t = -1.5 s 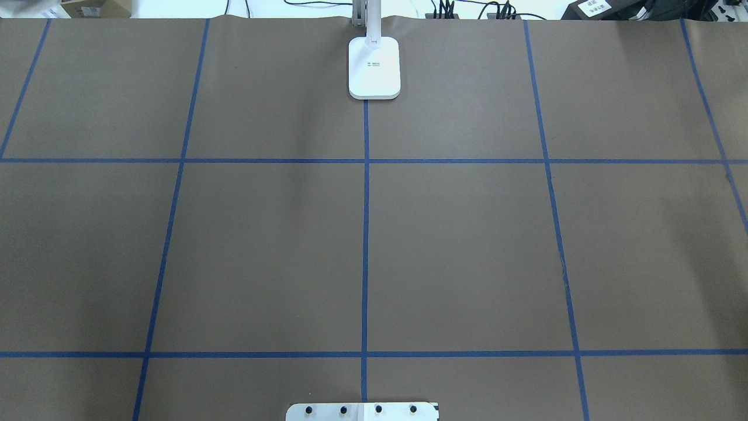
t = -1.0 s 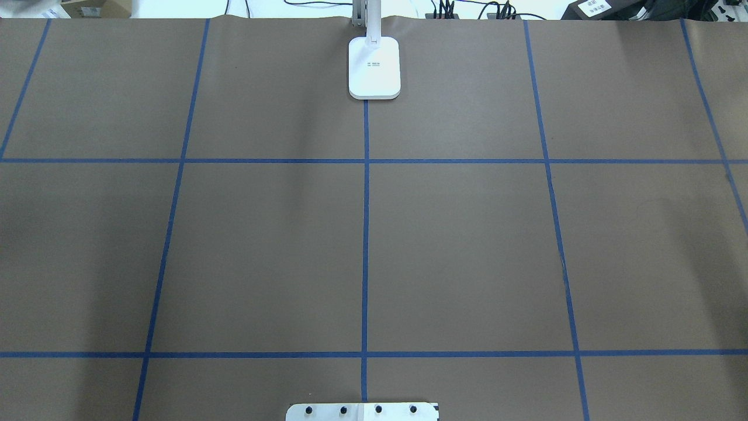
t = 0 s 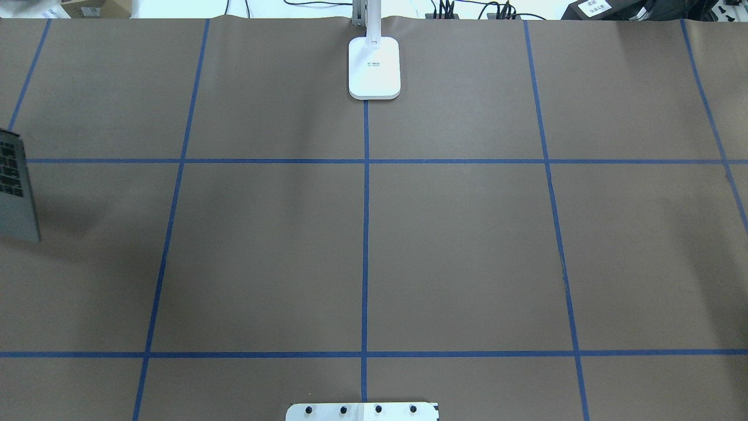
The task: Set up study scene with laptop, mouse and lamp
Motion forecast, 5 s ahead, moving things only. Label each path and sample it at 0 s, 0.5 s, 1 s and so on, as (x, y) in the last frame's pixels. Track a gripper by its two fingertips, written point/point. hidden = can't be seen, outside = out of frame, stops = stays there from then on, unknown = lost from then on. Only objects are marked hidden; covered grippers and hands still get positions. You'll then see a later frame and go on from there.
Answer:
grey open laptop: (12, 185) (86, 160) (160, 134) (232, 131) (278, 142) (287, 138) stops
robot's left gripper: outside outside (108, 40)/(109, 38) (205, 59)/(206, 57) (265, 68)/(265, 65) (279, 66)/(279, 64) (282, 75)/(283, 72) (282, 85)/(286, 53) (236, 99)/(251, 50) (127, 131)/(156, 82) outside/(34, 113)

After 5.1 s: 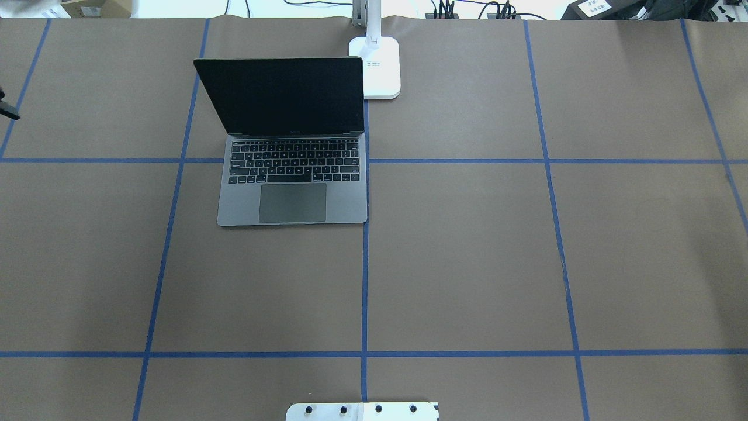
robot's left gripper: outside/(19, 117) outside outside outside outside outside outside outside outside stops

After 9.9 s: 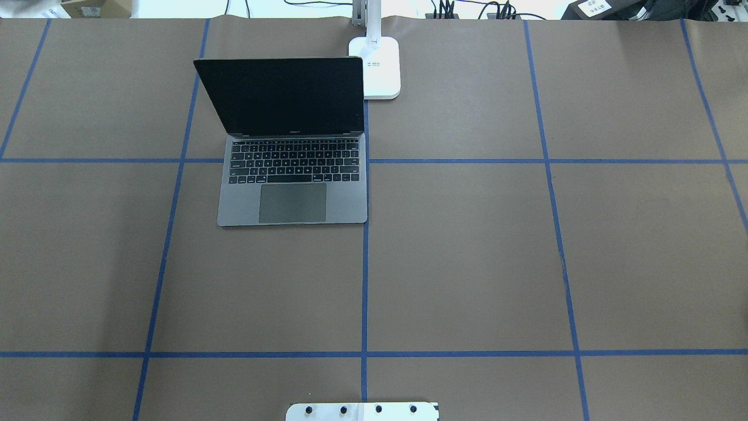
black mouse pad: hidden hidden hidden hidden (738, 354) (677, 263) (587, 224) (547, 217) (538, 202) (533, 185) (516, 184)
robot's right gripper: outside outside outside outside outside (720, 239)/(720, 239) (605, 210)/(605, 210) (537, 191)/(537, 191) (529, 165)/(530, 166) (541, 151)/(541, 151) (526, 139)/(526, 139)

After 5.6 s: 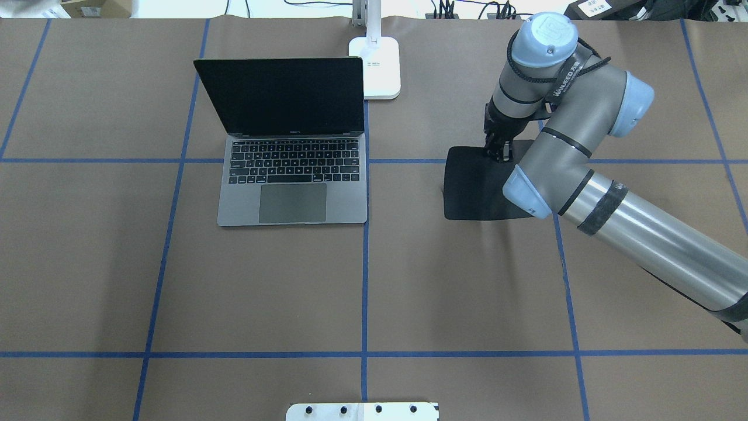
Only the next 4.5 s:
black mouse pad: (494, 182) (436, 183) (429, 184) stops
robot's right gripper: (467, 160)/(467, 160) (430, 155)/(430, 155) (425, 157)/(424, 158) (422, 135)/(427, 164) (468, 123)/(492, 160) (560, 134)/(604, 154) (688, 153)/(741, 158) outside outside outside

